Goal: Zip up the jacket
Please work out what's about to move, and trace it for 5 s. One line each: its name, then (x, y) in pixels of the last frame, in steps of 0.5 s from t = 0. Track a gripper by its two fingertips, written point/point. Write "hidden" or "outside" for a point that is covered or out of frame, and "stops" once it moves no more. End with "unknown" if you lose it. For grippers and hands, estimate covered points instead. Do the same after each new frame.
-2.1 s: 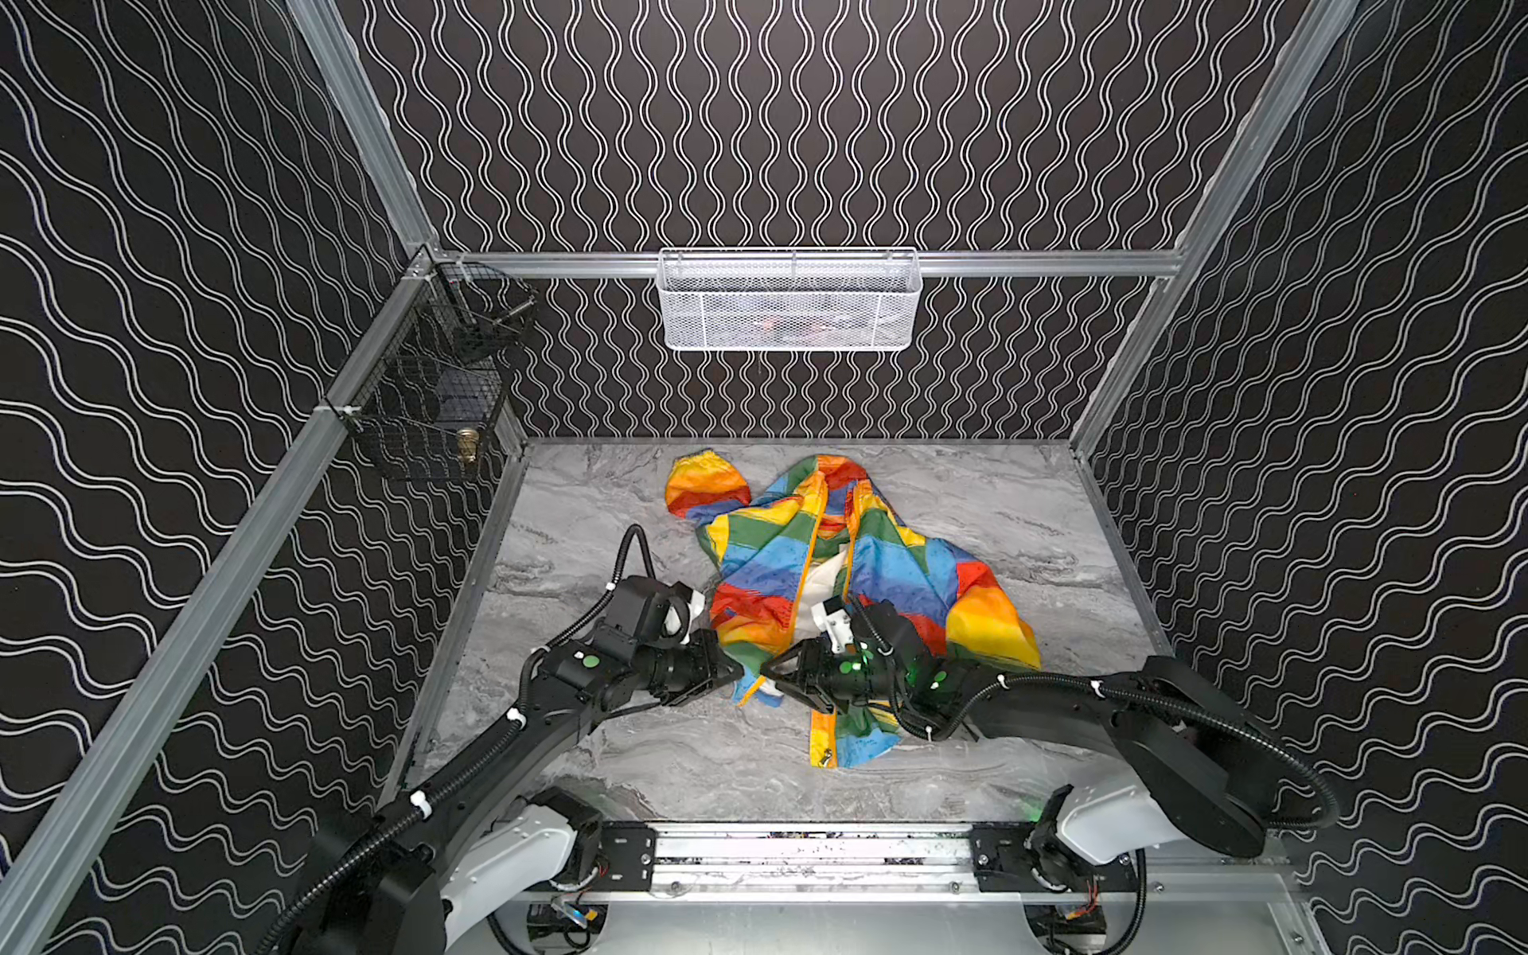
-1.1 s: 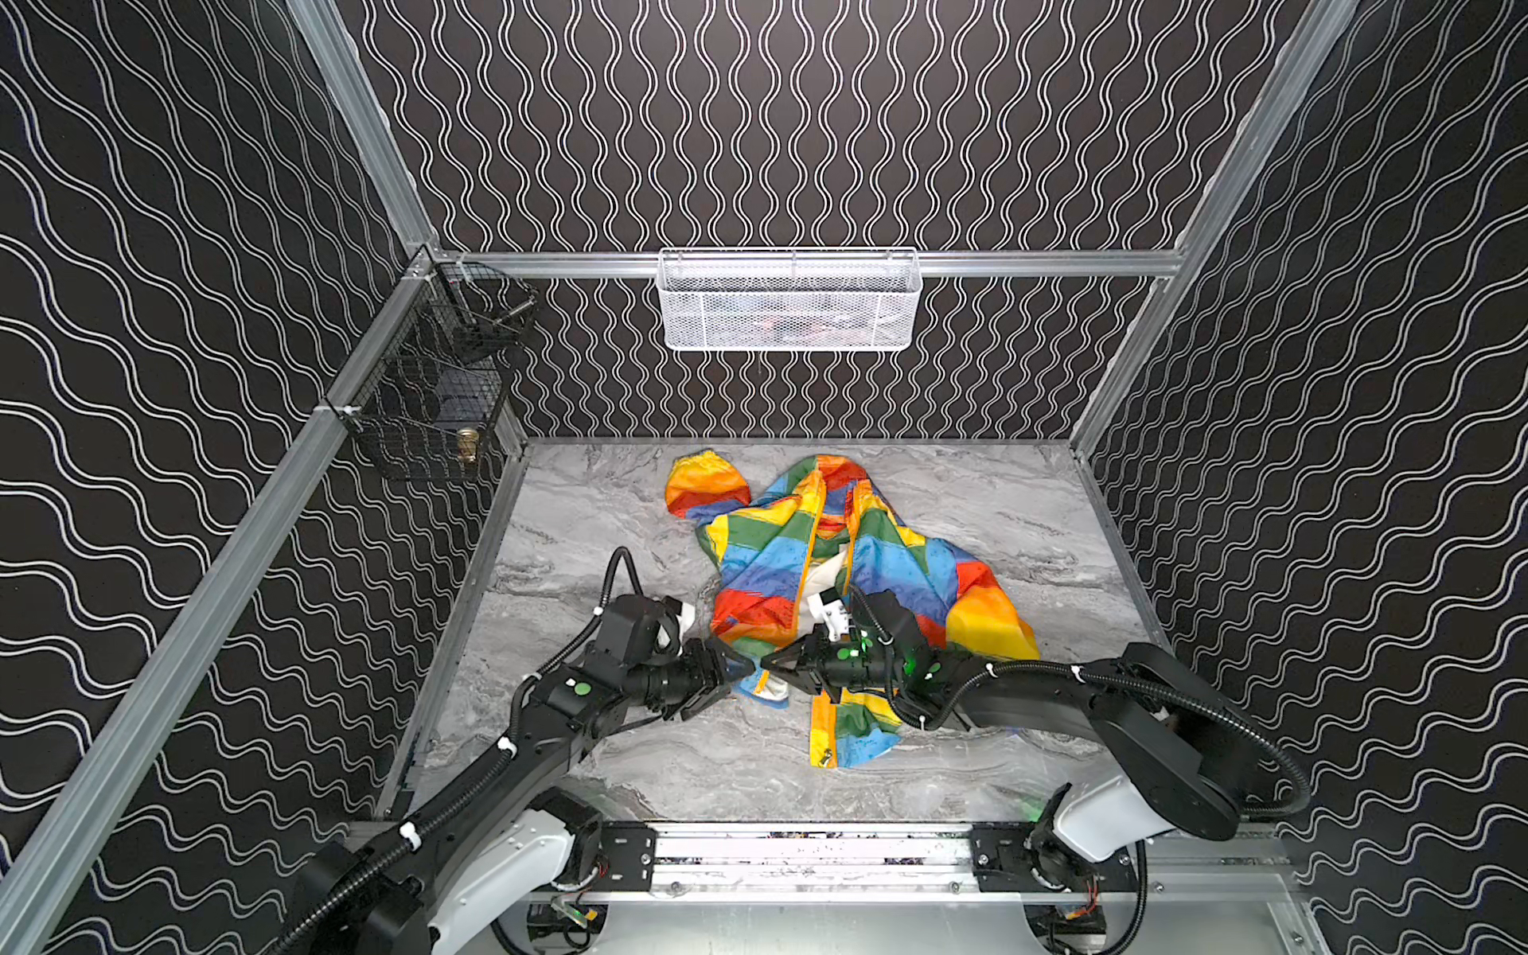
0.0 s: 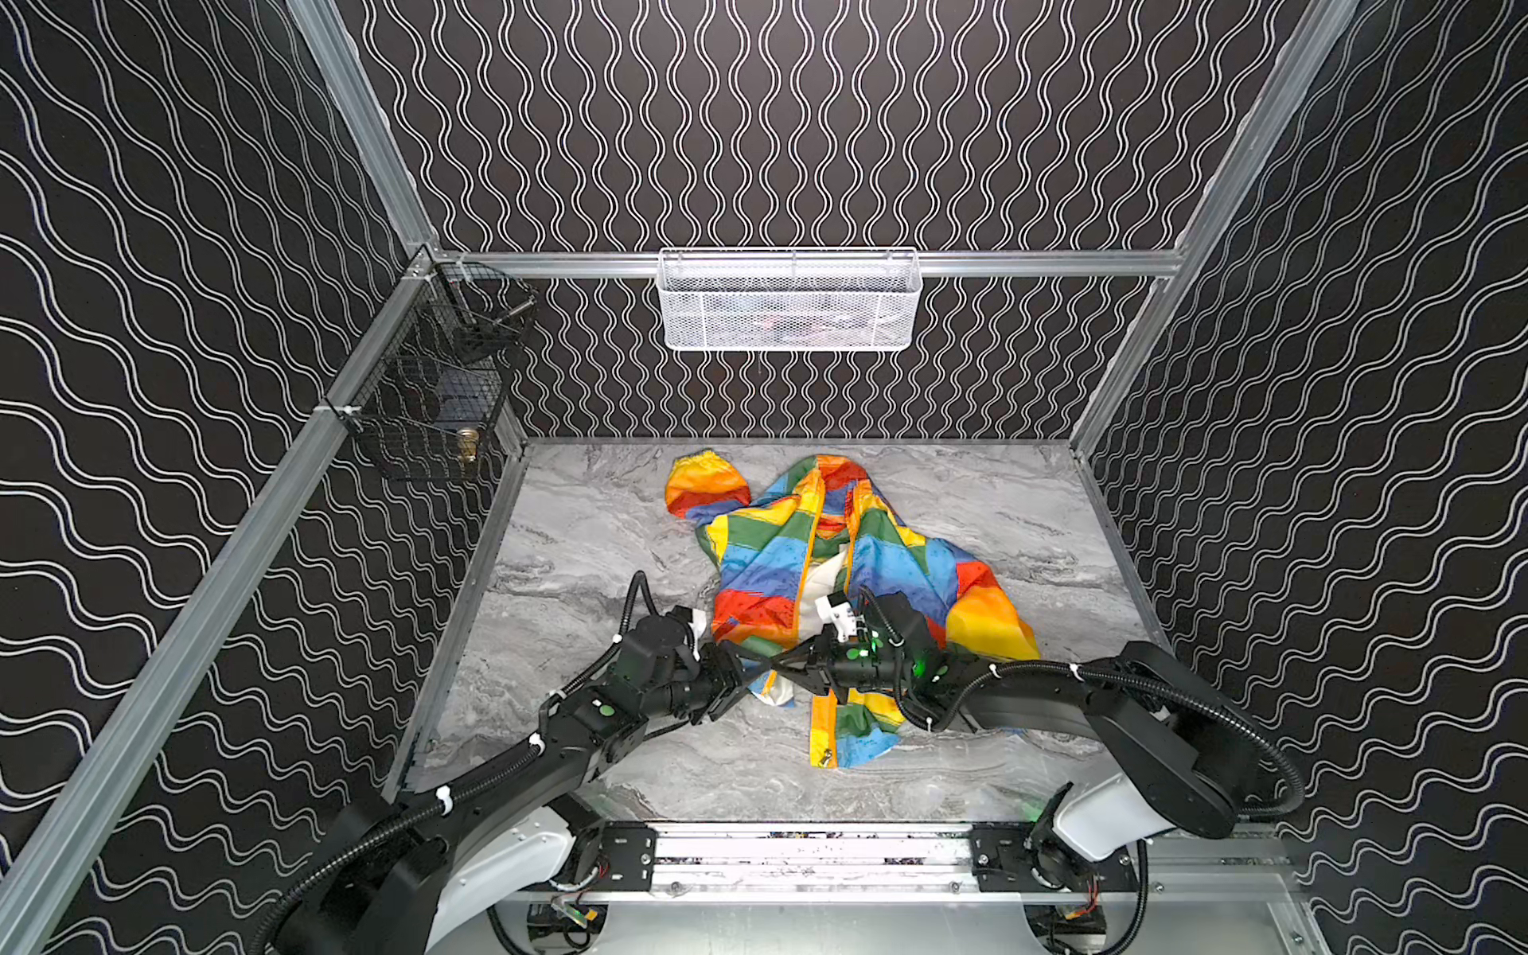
left gripper: (766, 671)/(745, 652) (770, 672)/(748, 654) (773, 674)/(751, 657) (776, 676)/(755, 659) (778, 676)/(760, 661) (780, 676)/(769, 667) (781, 676)/(775, 670) (781, 676)/(776, 671) (779, 676)/(774, 671) (766, 661)/(762, 655) (750, 647)/(747, 641)
right gripper: (771, 664)/(773, 659) (773, 663)/(775, 658) (774, 662)/(777, 657) (776, 661)/(778, 657) (776, 661)/(778, 657) (776, 661)/(778, 657) (776, 661)/(778, 657) (776, 663)/(778, 657) (795, 673)/(778, 649) (833, 674)/(813, 650) (870, 678)/(853, 648)

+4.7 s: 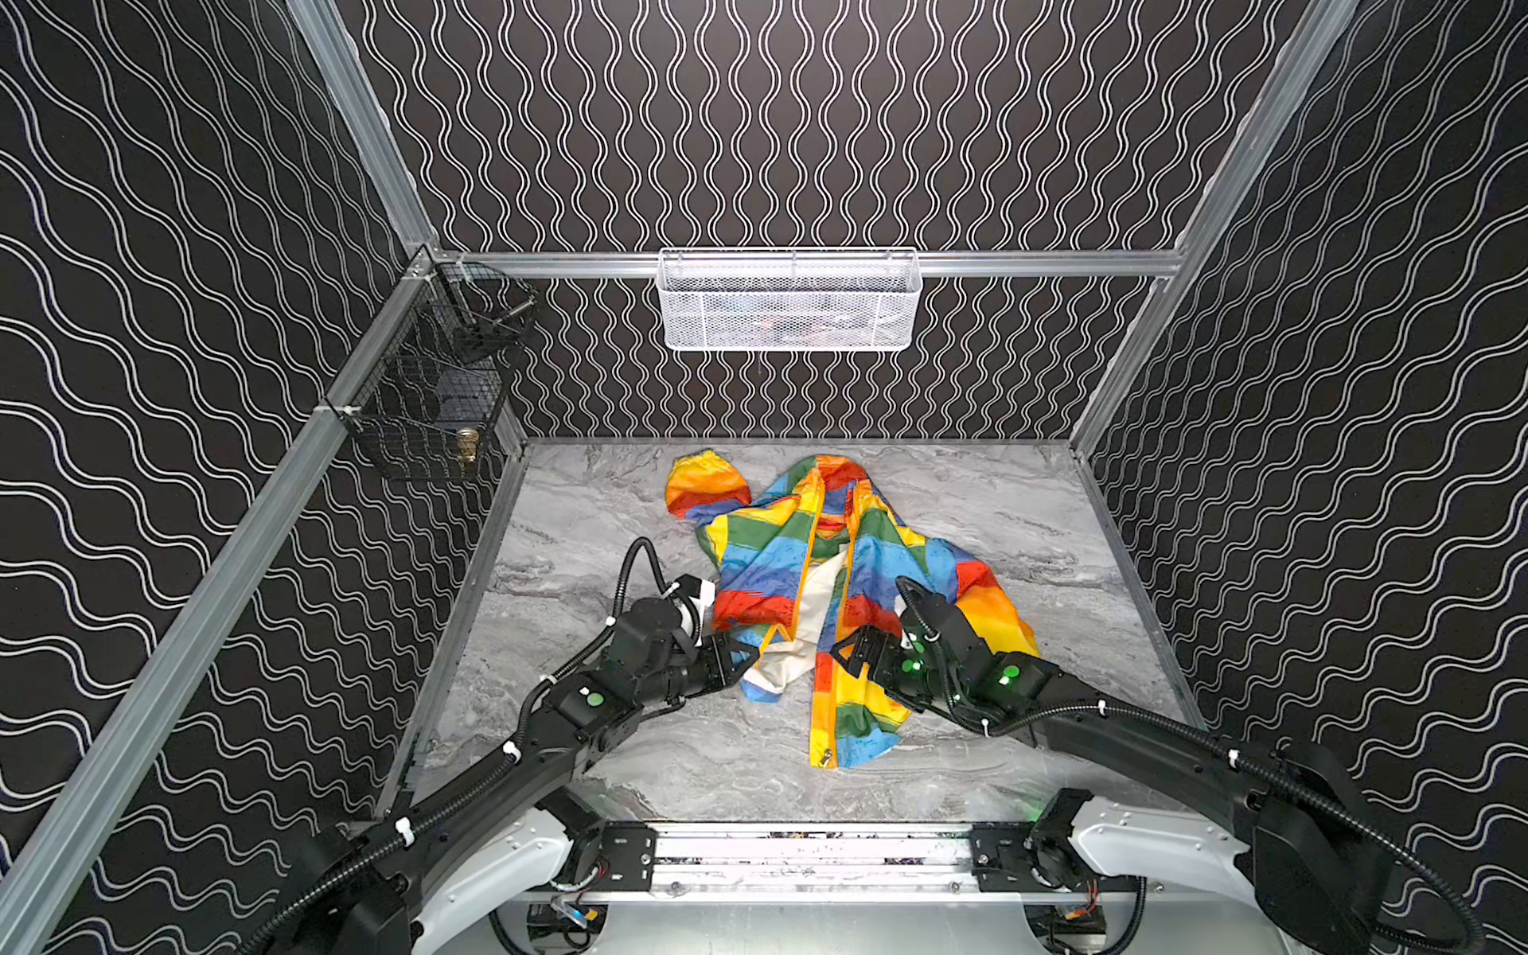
left gripper: (759, 654)/(757, 647) (743, 642)/(741, 637) (727, 630)/(724, 626) (730, 641)/(727, 636) (740, 650)/(738, 645) (746, 655)/(744, 650) stops
right gripper: (850, 673)/(831, 652) (884, 681)/(869, 646) (894, 687)/(880, 652) (870, 718)/(852, 691) (859, 754)/(839, 736) (854, 766)/(836, 752) (838, 760)/(828, 748) (829, 756)/(824, 747) (826, 754)/(824, 747) (823, 753)/(824, 747) (821, 725)/(824, 720)

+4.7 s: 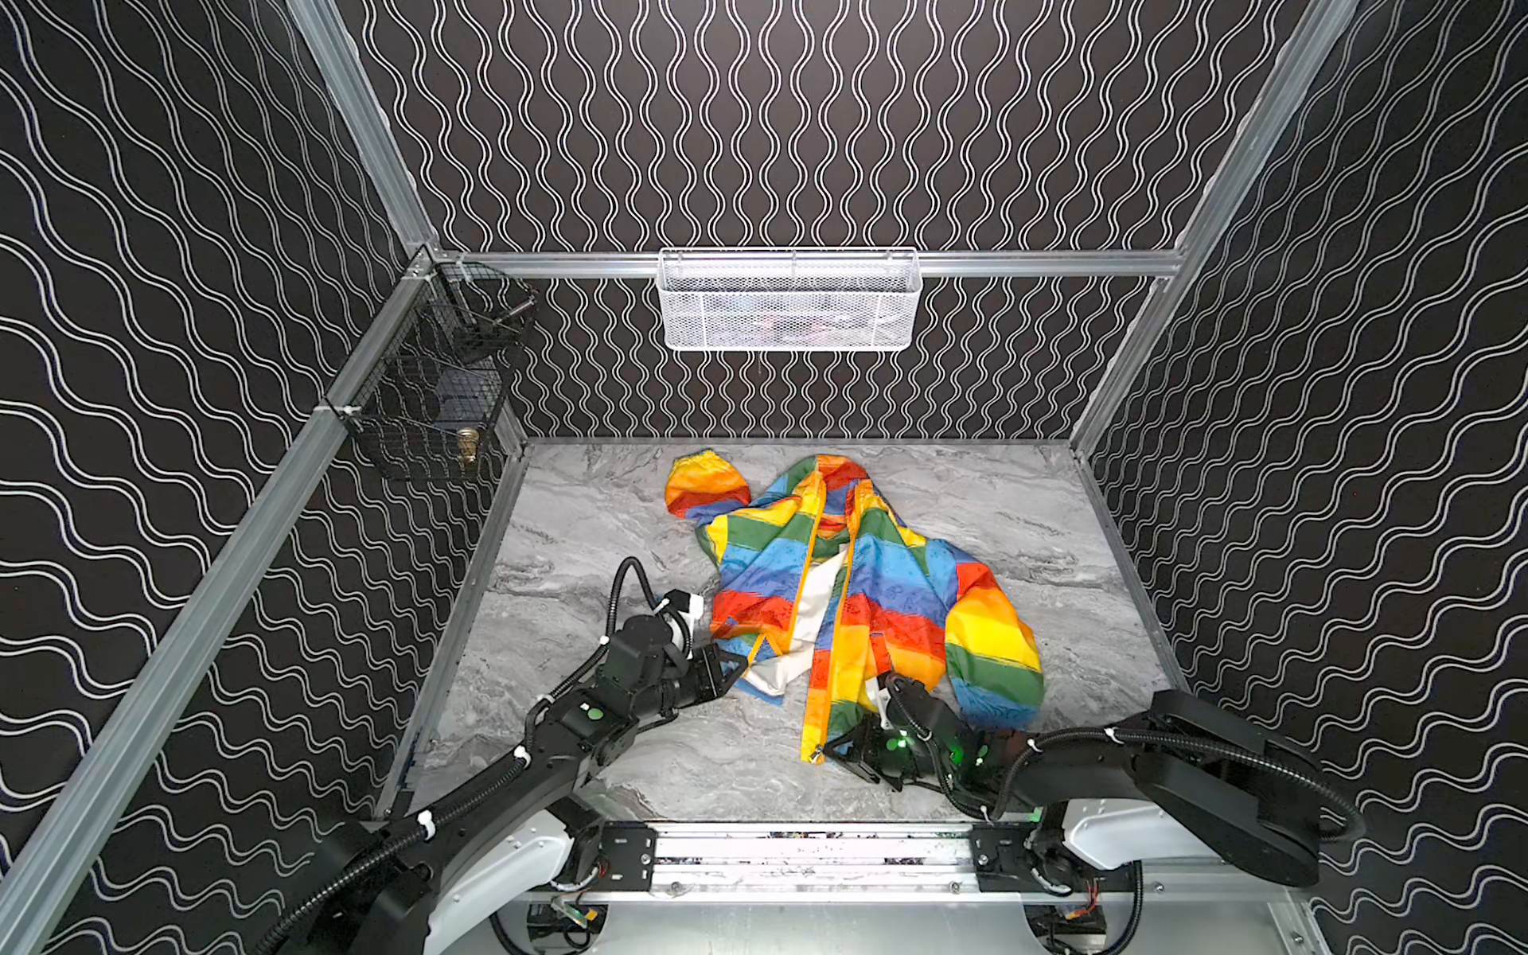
left gripper: (747, 661)/(745, 657) (747, 659)/(745, 655) (753, 650)/(751, 645) (762, 637)/(760, 632) (769, 619)/(767, 615) (773, 604)/(771, 599) (778, 604)/(776, 599) (779, 604)/(777, 599) stops
right gripper: (821, 752)/(824, 747) (821, 706)/(824, 702) (824, 662)/(827, 658) (824, 635)/(826, 630) (816, 624)/(818, 619) (803, 619)/(805, 614) (790, 616)/(793, 611) (791, 611)/(794, 606) (792, 605)/(795, 600) (802, 594)/(805, 590) (814, 587)/(817, 582)

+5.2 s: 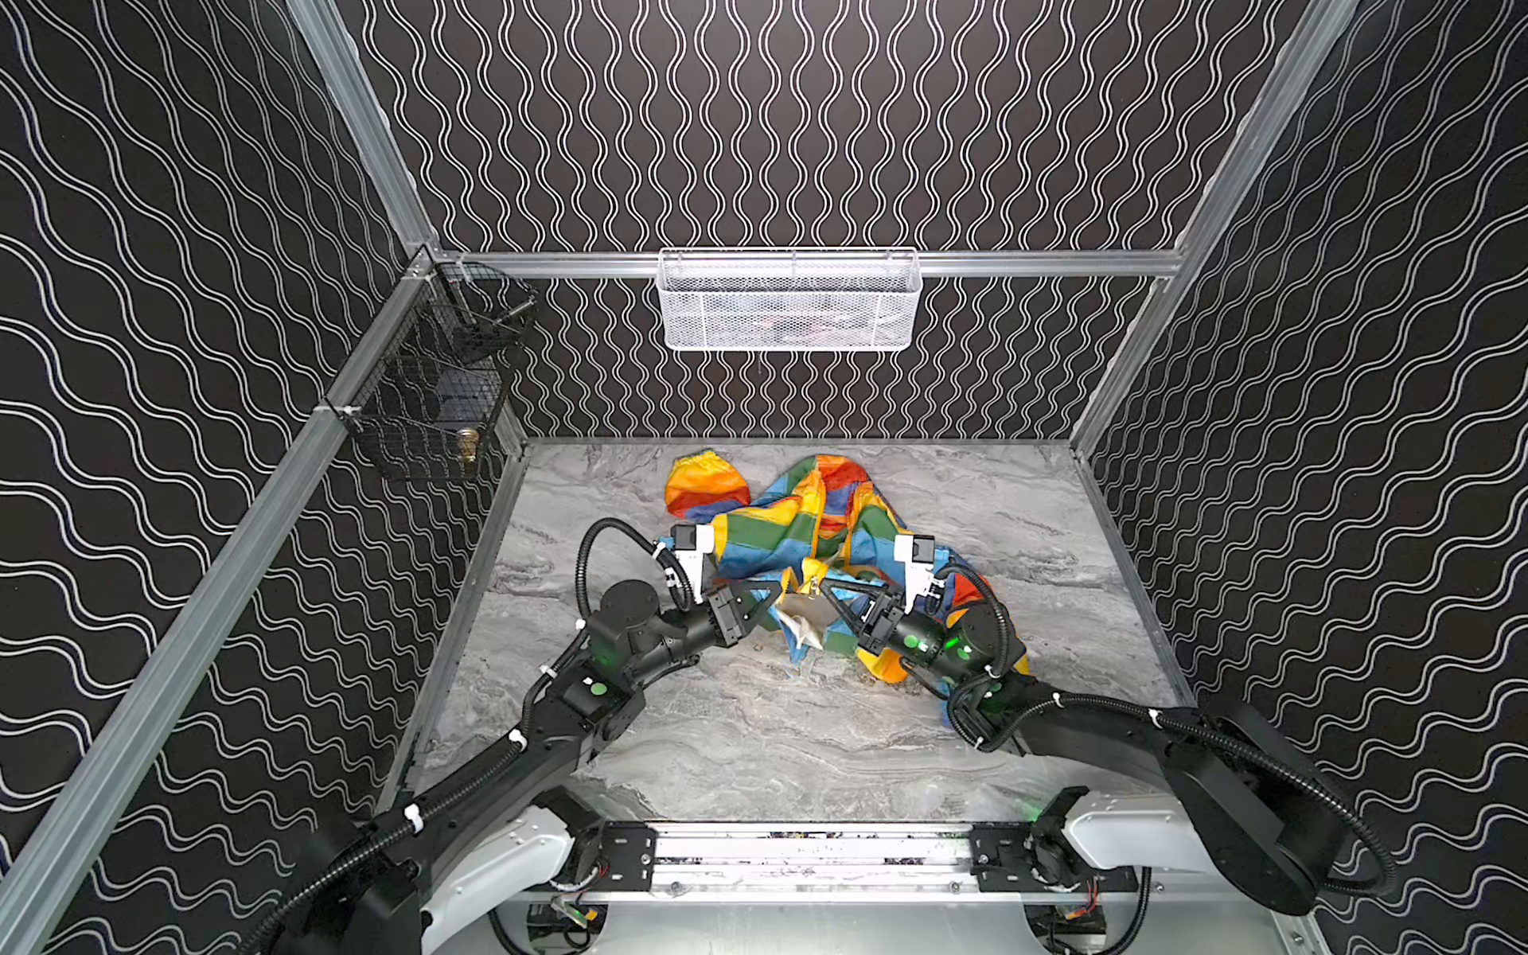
left gripper: (783, 587)/(781, 583) (780, 571)/(778, 567) (780, 558)/(777, 553) stops

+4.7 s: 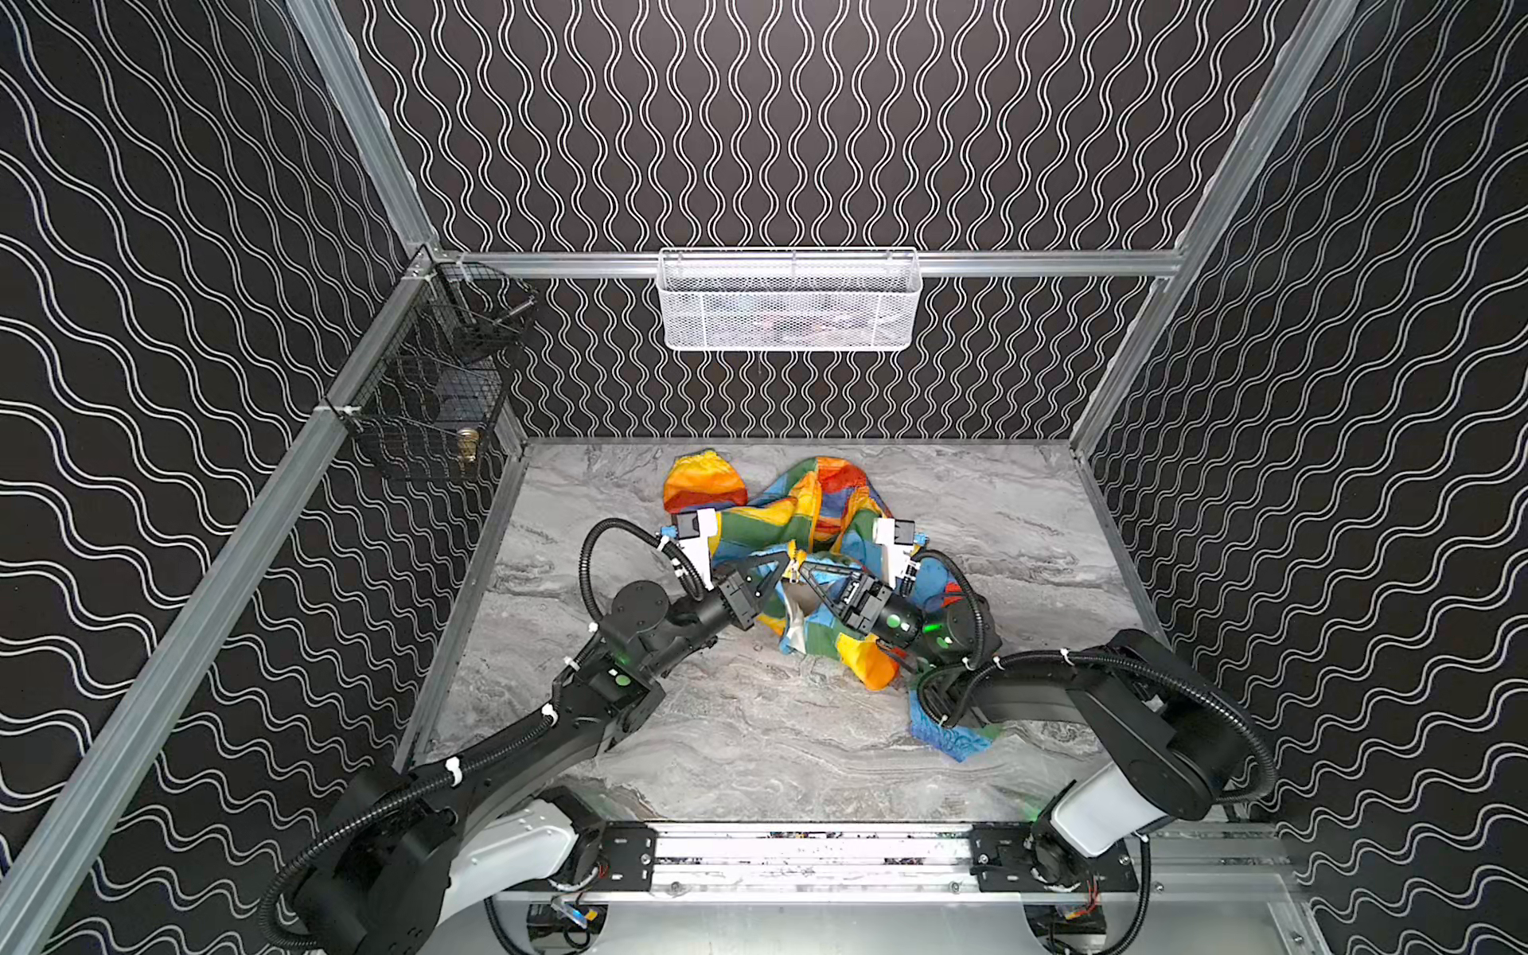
right gripper: (800, 568)/(802, 563) (797, 564)/(800, 559) (796, 560)/(798, 555) (799, 559)/(801, 554) (801, 559)/(804, 554) (806, 556)/(809, 551) (809, 553)/(812, 548) (806, 549)/(809, 545) (802, 547)/(805, 542) stops

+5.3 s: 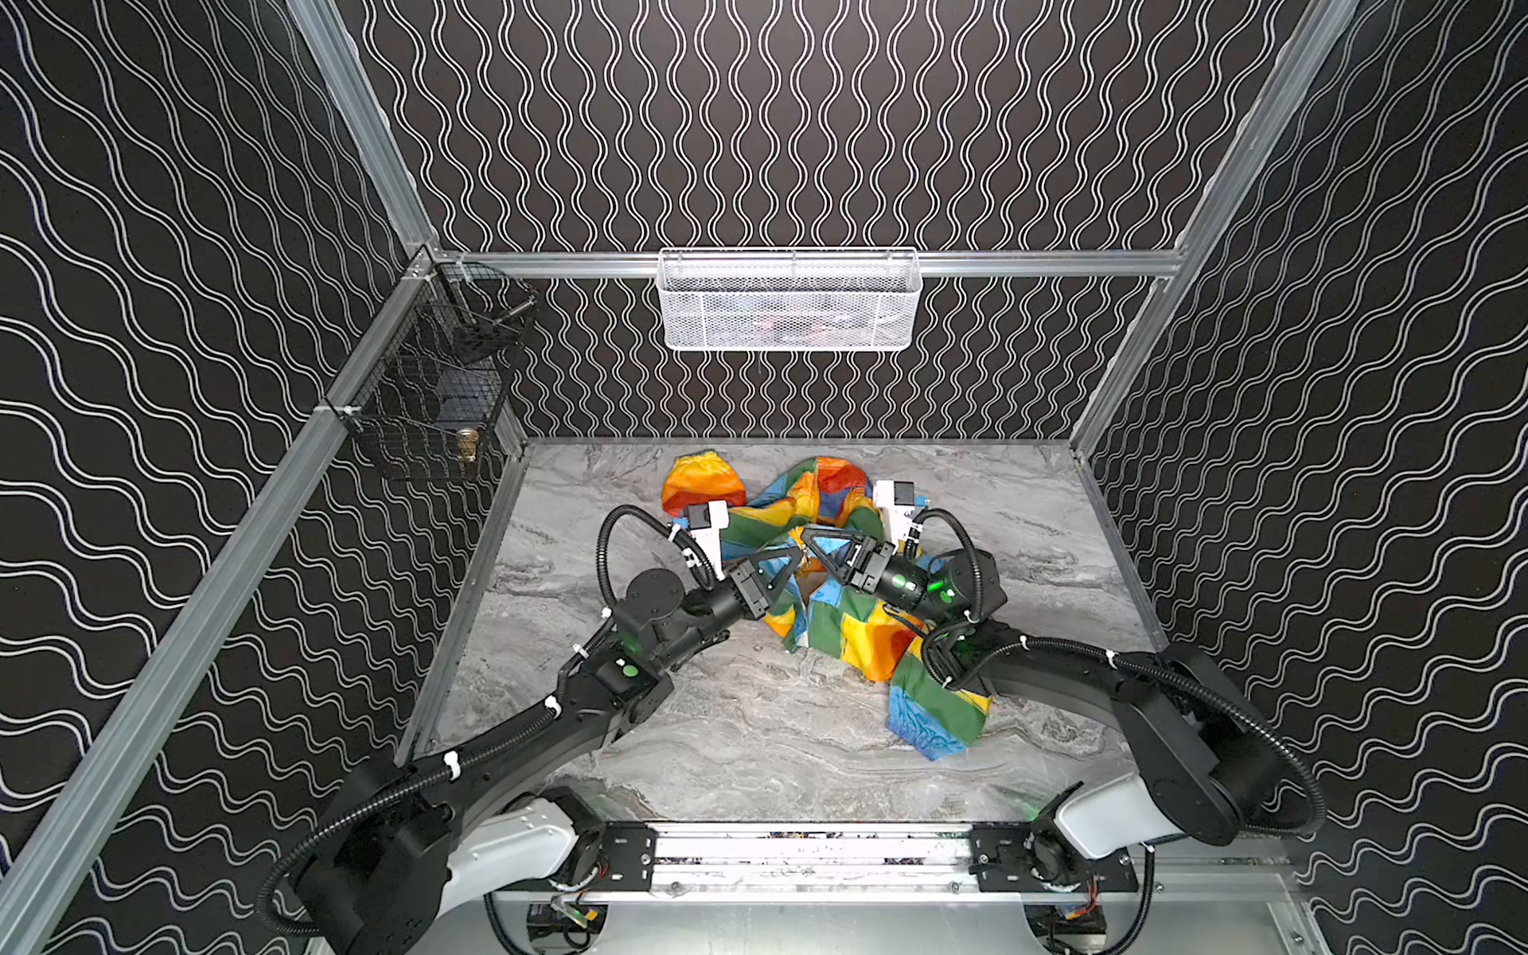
left gripper: (802, 552)/(800, 547) (802, 552)/(800, 547) (802, 554)/(800, 550) (807, 578)/(805, 573) (814, 609)/(812, 604) (812, 620)/(810, 615) (803, 629)/(801, 624) (797, 643)/(794, 638) stops
right gripper: (802, 532)/(805, 528) (802, 531)/(805, 526) (804, 531)/(806, 527) (808, 549)/(811, 543) (814, 577)/(820, 569) (827, 612)/(838, 600) (844, 639)/(856, 627) (823, 632)/(837, 620) (798, 655)/(808, 643) (789, 665)/(796, 653) (784, 666)/(791, 654)

